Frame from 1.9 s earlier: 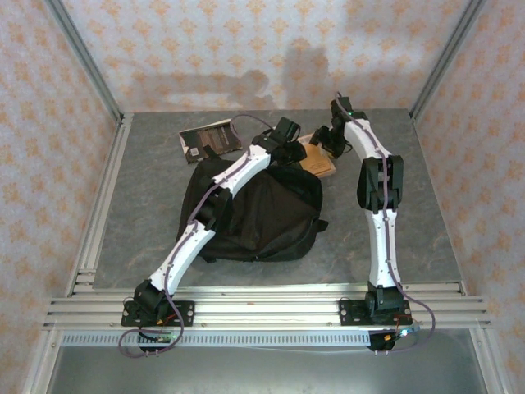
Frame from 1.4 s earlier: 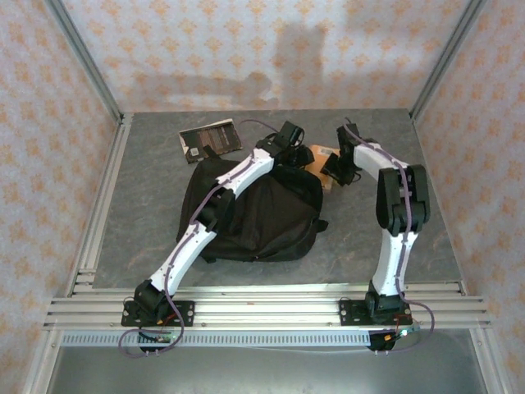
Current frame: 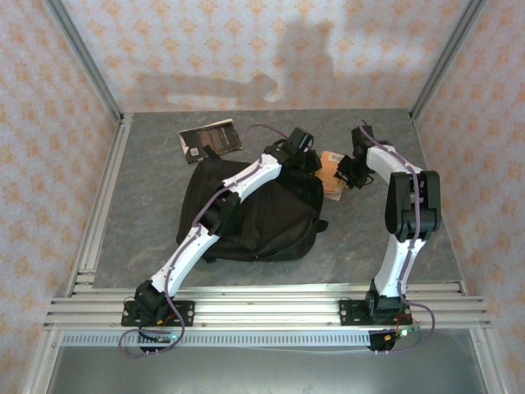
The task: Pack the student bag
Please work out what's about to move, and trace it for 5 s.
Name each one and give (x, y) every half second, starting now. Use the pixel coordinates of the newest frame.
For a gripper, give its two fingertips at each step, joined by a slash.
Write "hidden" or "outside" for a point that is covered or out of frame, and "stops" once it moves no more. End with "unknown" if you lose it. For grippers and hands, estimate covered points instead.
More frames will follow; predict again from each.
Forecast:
orange paperback book: (330, 175) (335, 160) (342, 142) (313, 144) (287, 153) (281, 164) (280, 159) (270, 130) (273, 126) (276, 133) (323, 171)
robot's left gripper: (317, 169)/(319, 168) (317, 169)/(319, 168) (288, 148)/(301, 141) (250, 140)/(273, 130) (262, 162)/(280, 155) (272, 165)/(280, 158) (275, 154)/(277, 151) (264, 128)/(265, 124) (271, 125)/(271, 120) (269, 134)/(271, 127) (244, 166)/(262, 159)
robot's right gripper: (338, 179)/(342, 183) (337, 171)/(338, 172) (350, 142)/(351, 142) (321, 126)/(322, 126) (295, 158)/(297, 159) (293, 164)/(293, 165) (298, 161)/(311, 175) (299, 145)/(307, 165) (288, 126)/(290, 145) (291, 135)/(292, 139) (338, 172)/(342, 176)

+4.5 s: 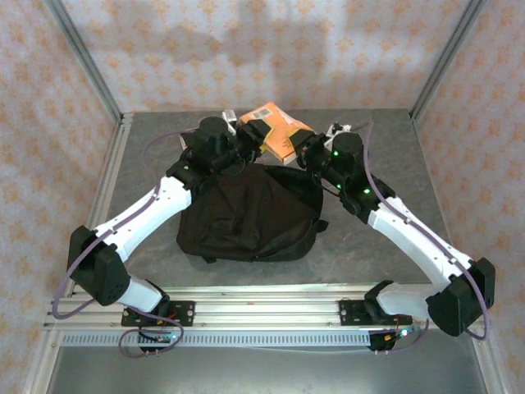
orange paperback book: (276, 133) (323, 171) (333, 183) (337, 185) (328, 184) (303, 187) (290, 190) (285, 190) (284, 193) (277, 197) (256, 195)
robot's left gripper: (269, 133)/(271, 126) (244, 164)/(262, 157) (245, 203)/(264, 204) (253, 197)/(253, 197) (240, 183)/(240, 183) (254, 179)/(273, 175) (258, 183)/(279, 181) (245, 188)/(252, 188) (235, 174)/(236, 174) (229, 174)/(230, 174) (230, 167)/(231, 167)
robot's right gripper: (291, 135)/(292, 139) (337, 172)/(342, 175) (347, 182)/(352, 185) (343, 182)/(348, 185) (339, 177)/(343, 180) (309, 181)/(312, 184) (296, 186)/(299, 189) (293, 183)/(296, 186) (299, 192)/(303, 195) (293, 191)/(297, 193) (266, 191)/(269, 195)

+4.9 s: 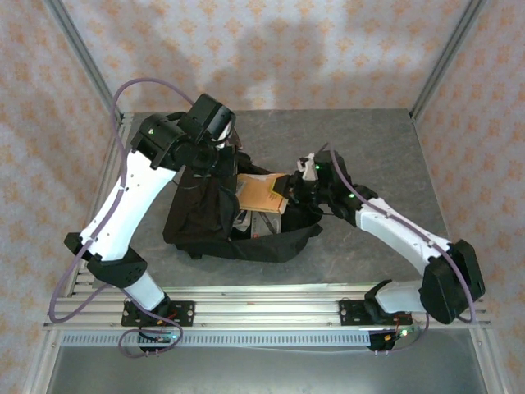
dark brown paperback book: hidden hidden hidden hidden (211, 140) (211, 140) (213, 140) (236, 137) (282, 140) (308, 149) (307, 153)
robot's left gripper: (229, 168)/(231, 168) (239, 165)/(240, 165) (240, 158)/(241, 158) (245, 163)/(246, 163) (242, 150)/(264, 146) (167, 139)/(185, 129) (178, 153)/(192, 146) (207, 146)/(221, 140) (257, 147)/(268, 146) (280, 156)/(287, 156) (281, 156)/(287, 156)
robot's right gripper: (271, 189)/(273, 192) (249, 187)/(251, 190) (227, 176)/(243, 190) (280, 168)/(298, 179) (331, 166)/(353, 179) (310, 149)/(333, 159) (313, 148)/(332, 161) (319, 138)/(335, 151) (331, 144)/(347, 154) (336, 130)/(351, 142) (324, 134)/(337, 146)

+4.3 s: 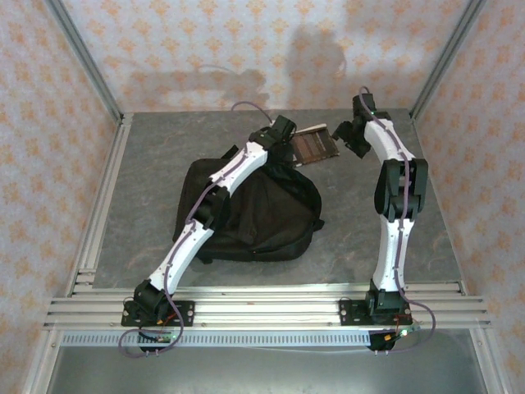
dark brown paperback book: (308, 147) (308, 152) (307, 156) (306, 161) (309, 160) (310, 160) (307, 158) (311, 143) (316, 111) (308, 92) (303, 97)
robot's left gripper: (278, 155)/(286, 155) (281, 156)/(287, 156) (280, 156)/(286, 156) (275, 156)/(282, 156) (278, 157)/(283, 157) (279, 157)/(284, 157) (276, 156)/(280, 156) (266, 151)/(280, 148) (250, 123)/(269, 105) (273, 128)/(288, 104) (281, 115)/(288, 103)
robot's right gripper: (337, 139)/(354, 151) (327, 133)/(342, 145) (324, 146)/(337, 156) (325, 171)/(330, 176) (327, 155)/(339, 162) (326, 151)/(341, 161) (324, 150)/(330, 154) (331, 140)/(332, 141) (348, 101)/(349, 102) (336, 105)/(336, 106) (333, 114)/(333, 115)

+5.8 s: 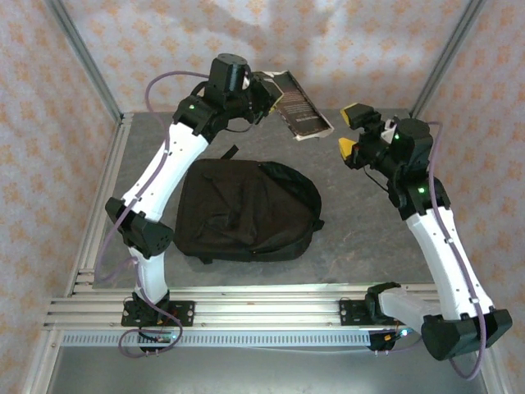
dark brown paperback book: (295, 105) (290, 85) (296, 94) (296, 101) (295, 113) (289, 124) (290, 121) (290, 119) (304, 137) (354, 184) (356, 201)
robot's left gripper: (278, 96)/(279, 94) (269, 77)/(270, 74) (280, 86)/(281, 84) (274, 102)/(282, 89) (246, 123)/(260, 108) (254, 132)/(262, 119) (255, 116)/(256, 114) (254, 115)/(255, 113) (255, 132)/(258, 127) (263, 178)/(283, 178) (236, 197)/(257, 201)
robot's right gripper: (343, 112)/(341, 138) (329, 102)/(320, 134) (313, 100)/(310, 117) (312, 103)/(312, 105) (312, 108)/(313, 110) (308, 121)/(309, 123) (314, 103)/(311, 120) (319, 113)/(314, 124) (314, 140)/(315, 142) (371, 185)/(373, 187) (368, 196)/(370, 197)

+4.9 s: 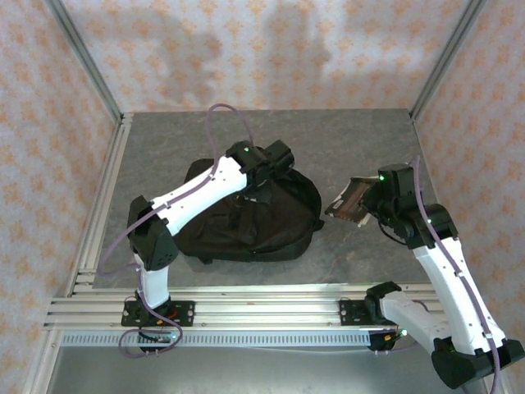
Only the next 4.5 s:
dark brown paperback book: (358, 201) (354, 196) (350, 187) (334, 180) (317, 178) (313, 178) (311, 179) (307, 185) (300, 206) (278, 201)
robot's left gripper: (239, 193)/(260, 198) (250, 201)/(251, 201) (239, 183)/(239, 183) (236, 186)/(242, 185) (254, 177)/(280, 174) (261, 189)/(290, 183) (255, 196)/(278, 190) (247, 189)/(247, 189) (231, 181)/(232, 181) (238, 174)/(238, 174)
robot's right gripper: (370, 196)/(372, 197) (364, 193)/(366, 195) (366, 183)/(368, 185) (330, 171)/(332, 172) (323, 173)/(324, 175) (323, 174)/(324, 176) (321, 175)/(322, 177) (322, 179)/(324, 181) (316, 207)/(317, 208) (295, 197)/(296, 199)

